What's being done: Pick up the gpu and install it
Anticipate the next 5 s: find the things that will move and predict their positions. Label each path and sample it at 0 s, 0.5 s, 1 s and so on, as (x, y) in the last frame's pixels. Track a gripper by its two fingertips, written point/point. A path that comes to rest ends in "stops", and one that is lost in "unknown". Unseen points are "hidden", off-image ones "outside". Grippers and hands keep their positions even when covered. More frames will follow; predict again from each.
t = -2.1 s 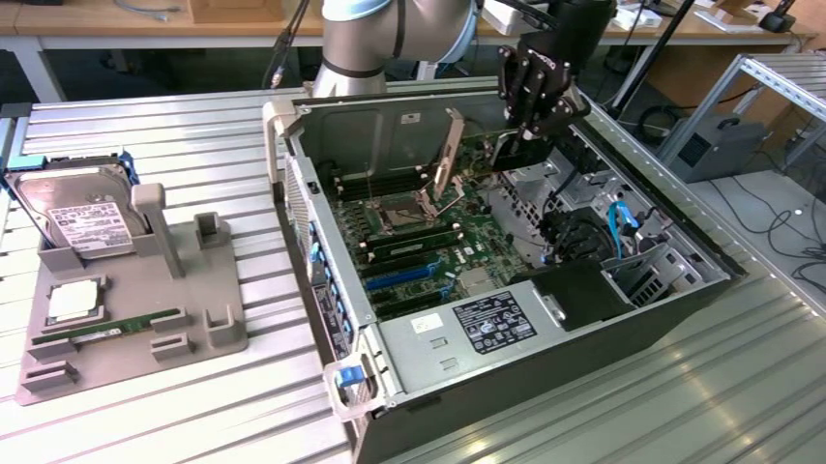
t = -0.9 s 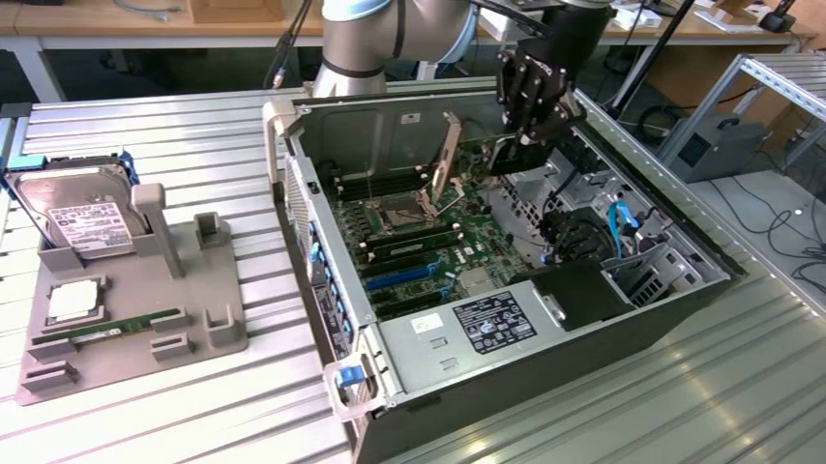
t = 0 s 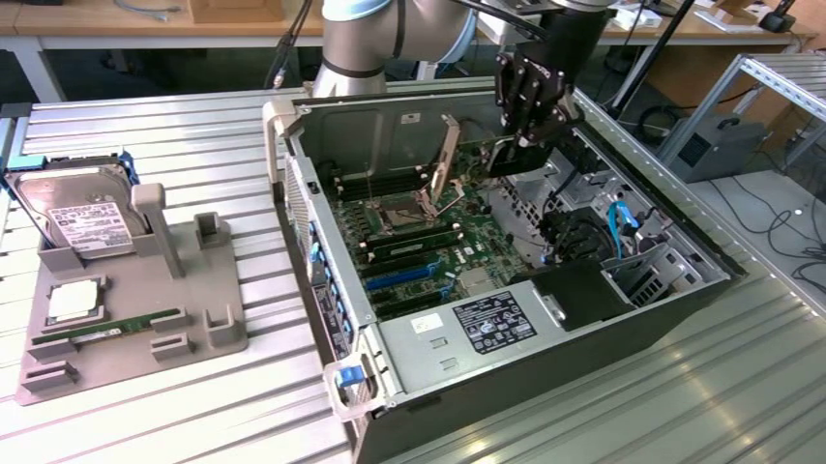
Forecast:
graphics card with black cooler: (490, 161) (490, 162) (489, 163) (488, 165) (486, 167) (484, 170) (481, 173) (479, 175) (478, 177) stops
gripper: (576, 146)/(584, 155) (576, 147)/(583, 156) (575, 148)/(583, 157) (574, 150)/(582, 158) (573, 152)/(580, 160) (569, 154)/(577, 163) (566, 157)/(574, 165) (564, 159)/(571, 168) (561, 162)/(569, 170) stops

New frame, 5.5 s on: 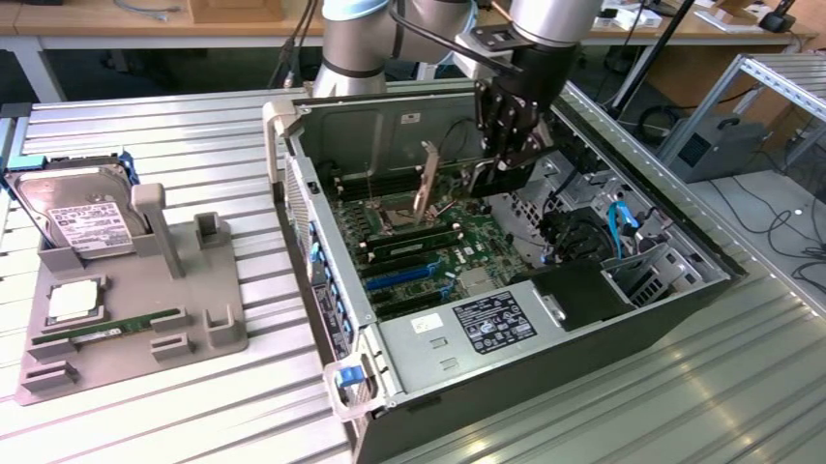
graphics card with black cooler: (472, 183) (471, 186) (471, 188) (470, 189) (469, 191) (469, 193) (469, 195) (469, 196) (467, 198) (464, 200) (459, 203)
gripper: (556, 167)/(564, 176) (554, 170)/(561, 179) (553, 172)/(560, 181) (552, 175)/(560, 184) (552, 177)/(559, 186) (551, 180)/(559, 189) (551, 182)/(558, 191) (551, 183)/(558, 192) (550, 185)/(557, 194) (546, 186)/(553, 195) (542, 188)/(549, 197)

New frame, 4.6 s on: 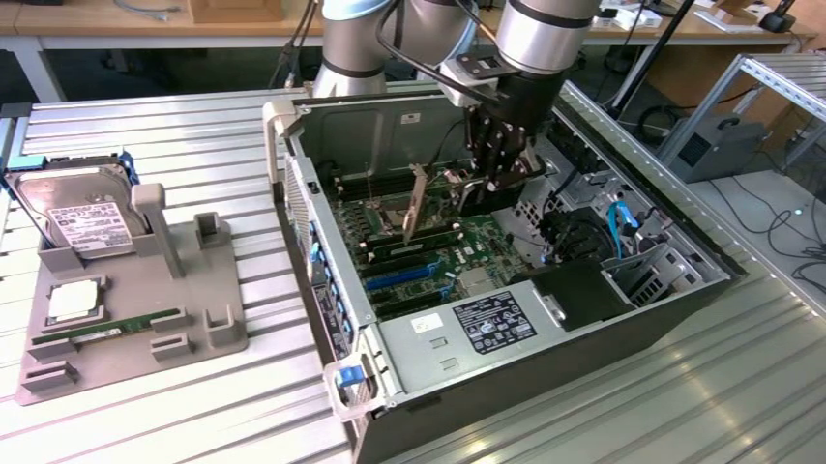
graphics card with black cooler: (463, 200) (458, 204) (453, 207) (447, 211) (439, 216) (434, 219) (429, 222) (427, 224) (424, 226) (422, 229) (419, 231)
gripper: (545, 186)/(552, 196) (541, 188)/(547, 198) (535, 191)/(542, 201) (529, 194)/(536, 204) (521, 198)/(527, 208) (515, 203)/(521, 212) (511, 205)/(517, 215) (509, 207)/(515, 217) (507, 209)/(513, 219) (505, 211)/(511, 221) (502, 213)/(507, 223)

